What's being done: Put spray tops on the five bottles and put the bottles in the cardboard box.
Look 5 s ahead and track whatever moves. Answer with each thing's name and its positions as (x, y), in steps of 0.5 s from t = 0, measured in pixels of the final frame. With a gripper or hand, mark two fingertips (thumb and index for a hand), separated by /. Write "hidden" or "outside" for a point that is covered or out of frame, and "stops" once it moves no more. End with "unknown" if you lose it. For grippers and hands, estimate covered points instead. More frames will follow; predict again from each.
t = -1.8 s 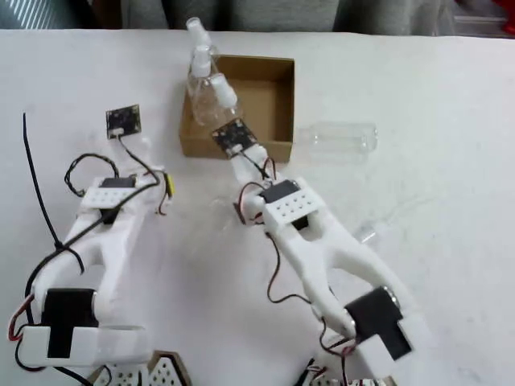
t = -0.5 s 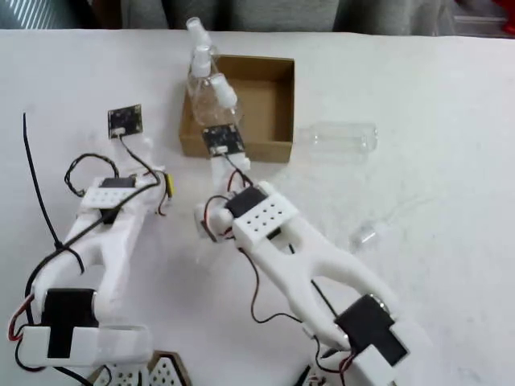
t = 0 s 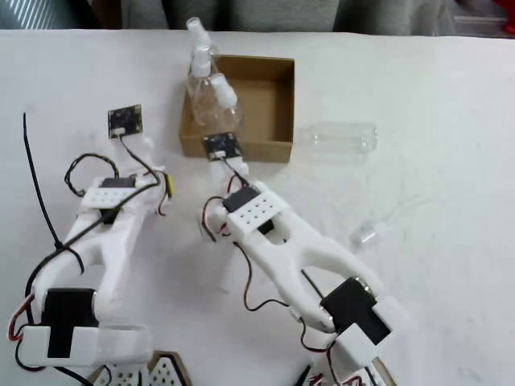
clear plastic bottle: (220, 253) (267, 247) (302, 244) (311, 247) (308, 251) (308, 255) (308, 256) (308, 257) (307, 256) (313, 251) (340, 213)
right gripper: (208, 232)/(238, 232) (249, 232)/(278, 224) (279, 229)/(309, 216) (287, 226)/(317, 215) (285, 235)/(316, 224) (284, 239)/(316, 229) (284, 241)/(316, 231) (285, 243)/(317, 232) (285, 243)/(317, 232) (292, 236)/(324, 227) (320, 197)/(357, 195)

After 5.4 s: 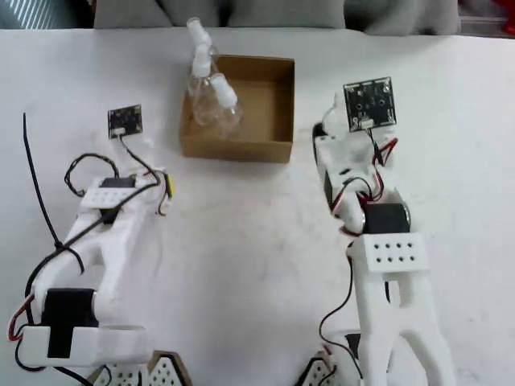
clear plastic bottle: (340, 133) (332, 125) (330, 140) (303, 149) (270, 169) (250, 196) (248, 207) (231, 220) (207, 229) stops
white spray top: (146, 149) (143, 149) (143, 149) (143, 149) (143, 149) (144, 144) (149, 109) (150, 57) (150, 83) (156, 97) (157, 111)
left gripper: (142, 166)/(158, 169) (140, 166)/(156, 169) (140, 166)/(156, 169) (140, 166)/(156, 169) (140, 166)/(156, 169) (141, 160)/(158, 161) (144, 119)/(168, 116) (140, 64)/(171, 59) (141, 87)/(173, 82) (149, 101)/(178, 96) (149, 114)/(177, 109)
right gripper: (319, 124)/(359, 121) (313, 116)/(351, 112) (308, 130)/(346, 121) (279, 138)/(316, 126) (245, 162)/(279, 145) (225, 193)/(255, 173) (223, 206)/(252, 187) (205, 219)/(232, 196) (183, 234)/(205, 209) stops

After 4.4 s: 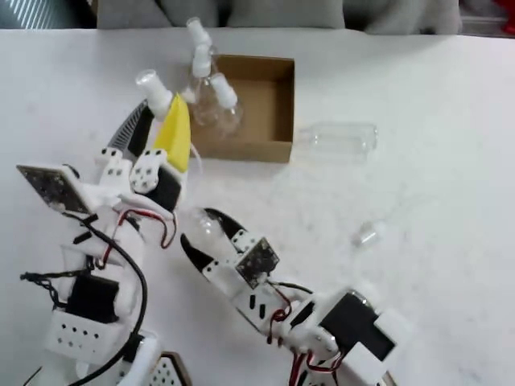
clear plastic bottle: (207, 229) (208, 229) (209, 228) (209, 228) (211, 228) (216, 227) (219, 224) (222, 221) (225, 218) (229, 216) (229, 216)
white spray top: (156, 94) (157, 108) (158, 122) (160, 135) (172, 146) (198, 164) (203, 174) (209, 183) (214, 186) (218, 185) (219, 186)
left gripper: (149, 99)/(178, 93) (149, 111)/(178, 106) (149, 124)/(177, 119) (151, 136)/(178, 132) (164, 149)/(190, 146) (188, 166)/(215, 168) (193, 174)/(219, 178) (198, 183)/(223, 188) (203, 185)/(227, 191) (207, 184)/(233, 190) (208, 184)/(242, 195)
right gripper: (183, 234)/(205, 209) (183, 233)/(206, 209) (184, 233)/(206, 208) (184, 233)/(207, 207) (186, 234)/(209, 207) (192, 234)/(216, 206) (195, 230)/(219, 204) (198, 226)/(223, 202) (202, 221)/(227, 198) (204, 216)/(231, 193) (203, 214)/(231, 192)

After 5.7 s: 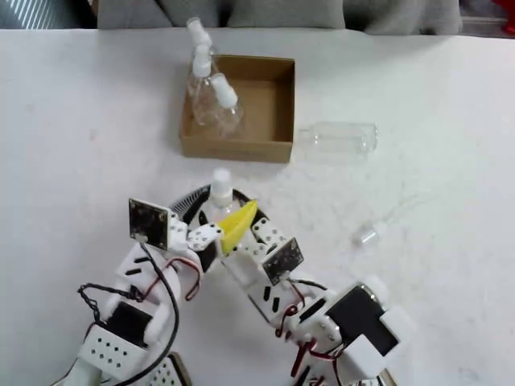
clear plastic bottle: (229, 216) (228, 216) (228, 216) (229, 216) (231, 214) (241, 207) (260, 189) (286, 154) (291, 101) (284, 71) (280, 63)
white spray top: (221, 187) (215, 188) (215, 188) (217, 187) (219, 185) (230, 176) (254, 156) (291, 124) (299, 67) (290, 30) (284, 23)
left gripper: (210, 186)/(256, 201) (204, 183)/(242, 192) (199, 186)/(242, 194) (196, 193)/(245, 204) (193, 195)/(243, 205) (181, 192)/(219, 198) (150, 187)/(164, 186) (124, 195)/(129, 195) stops
right gripper: (201, 212)/(231, 189) (201, 214)/(230, 191) (200, 213)/(229, 190) (200, 211)/(229, 189) (203, 210)/(232, 188) (213, 201)/(243, 181) (235, 180)/(267, 164) (264, 140)/(303, 131) (270, 88)/(309, 79) (264, 54)/(300, 46) (261, 46)/(294, 39)

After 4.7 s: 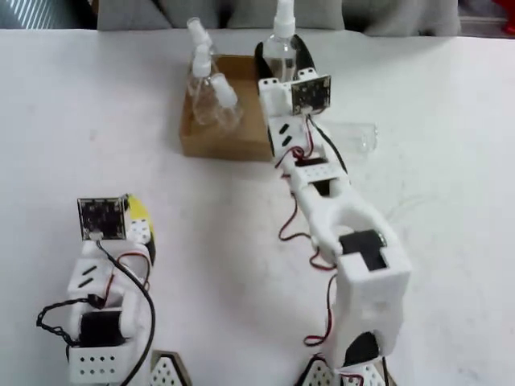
white spray top: (285, 18) (283, 27) (286, 27) (284, 21) (285, 22) (286, 24) (287, 25) (289, 25) (291, 26) (293, 27) (295, 26)
right gripper: (260, 43)/(295, 35) (262, 48)/(293, 43) (264, 48)/(294, 43) (262, 43)/(293, 37) (263, 45)/(294, 39) (264, 47)/(295, 41) (265, 49)/(296, 43) (265, 50)/(299, 44) (266, 52)/(301, 47) (266, 55)/(302, 50) (267, 57)/(304, 51)
human hand: outside outside (344, 383)/(354, 375) (342, 381)/(351, 372) (334, 382)/(342, 373) (325, 382)/(333, 373) (319, 383)/(326, 373) (321, 383)/(329, 375) (324, 384)/(332, 381) outside outside

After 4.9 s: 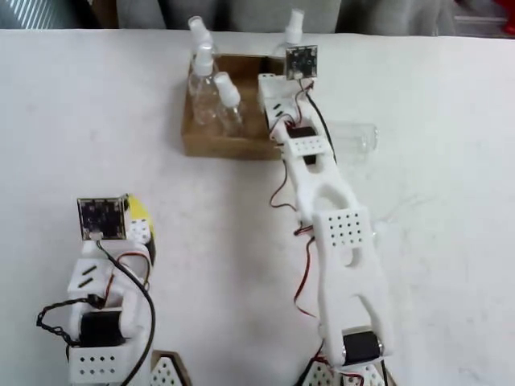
clear plastic bottle: (283, 64) (287, 60) (291, 56) (295, 52) (330, 57) (366, 61) (379, 111) hidden hidden hidden hidden
white spray top: (295, 27) (299, 23) (304, 18) (308, 13) (346, 14) (384, 15) (396, 62) hidden hidden hidden hidden
right gripper: (266, 58)/(303, 52) (272, 51)/(307, 48) (277, 44)/(312, 43) (282, 38)/(317, 39) (315, 42)/(353, 43) (348, 46)/(389, 47) (358, 97)/(404, 96) (340, 184)/(382, 180) (334, 223)/(373, 218) (333, 251)/(369, 244) (337, 257)/(373, 250)

